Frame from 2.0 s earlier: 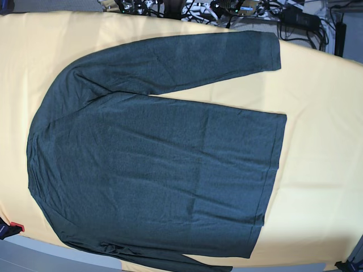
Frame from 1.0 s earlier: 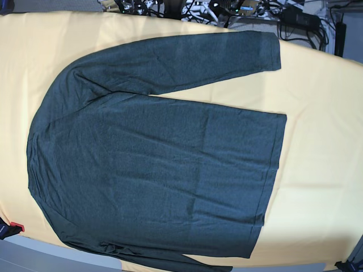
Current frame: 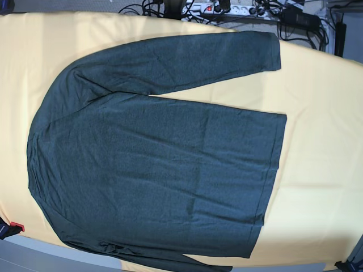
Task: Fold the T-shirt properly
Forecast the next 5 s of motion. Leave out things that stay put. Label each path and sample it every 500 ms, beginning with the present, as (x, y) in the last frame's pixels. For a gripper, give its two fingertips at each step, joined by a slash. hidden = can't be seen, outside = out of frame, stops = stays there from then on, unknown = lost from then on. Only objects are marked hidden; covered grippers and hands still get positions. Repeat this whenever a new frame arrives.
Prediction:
robot's left gripper: outside outside outside (269, 22)/(269, 22) (300, 56)/(300, 56) (312, 60)/(299, 62) (271, 58)/(258, 57) (264, 54)/(263, 54) (255, 59)/(254, 58) (252, 57)/(251, 57) (251, 57)/(250, 57)
robot's right gripper: outside outside (83, 10)/(82, 11) (54, 60)/(53, 60) (56, 77)/(55, 77) (58, 70)/(57, 70) (58, 70)/(57, 70) (57, 70)/(56, 70) (51, 103)/(50, 103) (49, 117)/(48, 117) (40, 121)/(40, 121)

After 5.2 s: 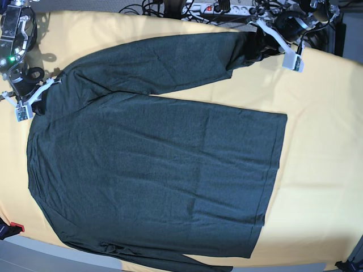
dark teal long-sleeved T-shirt: (150, 155) (150, 156) (147, 159) (147, 160) (146, 161) (146, 164) (145, 169) (146, 173) (147, 178) stops
robot's left gripper: (251, 57)/(250, 57) (242, 49)/(241, 49) (209, 20)/(209, 19) (210, 47)/(210, 46) (193, 60)/(193, 58) (167, 87)/(167, 85) (151, 176)/(150, 174) (158, 246)/(157, 244) outside outside outside
robot's right gripper: (44, 118)/(43, 118) (48, 109)/(47, 110) stops

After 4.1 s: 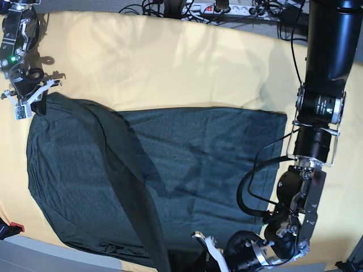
robot's left gripper: outside outside (218, 265)/(217, 265) (234, 256)/(217, 246) (247, 241)/(232, 233) (279, 226)/(266, 221) (259, 205)/(251, 195) (264, 165)/(257, 147) (260, 157)/(253, 138) (260, 154)/(253, 134) (258, 153)/(251, 134)
robot's right gripper: (48, 108)/(48, 108) (48, 107)/(48, 107) (48, 107)/(48, 107) (51, 106)/(50, 106) (60, 107)/(43, 111) (33, 125)/(17, 130) (47, 120)/(32, 131) (56, 94)/(42, 108) (65, 86)/(53, 103) (60, 101)/(46, 117) (58, 105)/(45, 120)

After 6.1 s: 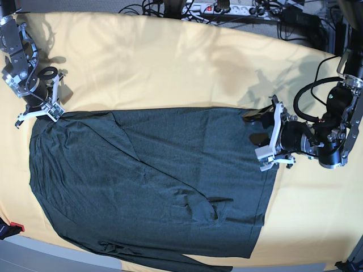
robot's left gripper: (251, 138)/(245, 119) (279, 128)/(276, 105) (273, 124)/(277, 104) (275, 129)/(278, 111) (274, 141)/(277, 123) (278, 146)/(280, 127) (275, 150)/(275, 131) (271, 140)/(272, 121) (274, 154)/(273, 135) (268, 149)/(267, 131) (262, 142)/(262, 141)

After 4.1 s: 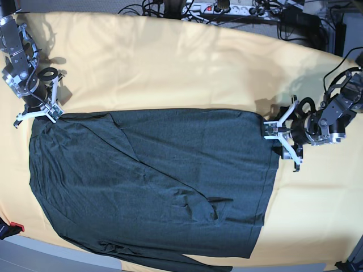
dark teal long-sleeved T-shirt: (147, 181) (146, 181) (146, 182) (146, 179) (148, 167) (150, 154) (151, 140) (153, 128) (152, 130) (148, 142) (145, 148)
robot's left gripper: (272, 151)/(271, 132) (268, 146)/(267, 134) (262, 153)/(262, 151) (276, 151)/(276, 149) (279, 138)/(279, 137) (287, 96)/(287, 95) (288, 82)/(288, 81) (295, 59)/(295, 58) (279, 64)/(280, 63) (277, 103)/(278, 102) (279, 135)/(279, 134)
robot's right gripper: (59, 103)/(57, 104) (59, 103)/(57, 104) (58, 103)/(57, 105) (52, 108)/(51, 110) (47, 95)/(46, 97) (38, 80)/(37, 82) (33, 59)/(31, 60) (38, 47)/(37, 49) (43, 53)/(42, 55) (40, 79)/(39, 81) (37, 83)/(36, 84)

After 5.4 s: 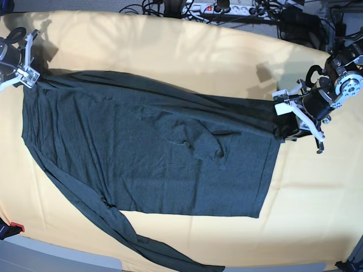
robot's left gripper: (283, 142)/(283, 140) (292, 162)/(286, 140) (301, 154)/(296, 130) (296, 147)/(290, 123) (296, 148)/(290, 123) (296, 147)/(290, 123) (296, 147)/(291, 123) (298, 148)/(293, 123) (302, 139)/(300, 115) stops
robot's right gripper: (38, 81)/(36, 83) (33, 100)/(16, 117) (41, 90)/(38, 94) (46, 72)/(35, 85) (41, 71)/(31, 82) (38, 76)/(37, 78) (22, 83)/(21, 85) (9, 83)/outside (37, 63)/(28, 79) (13, 82)/(1, 96) (50, 70)/(41, 87)

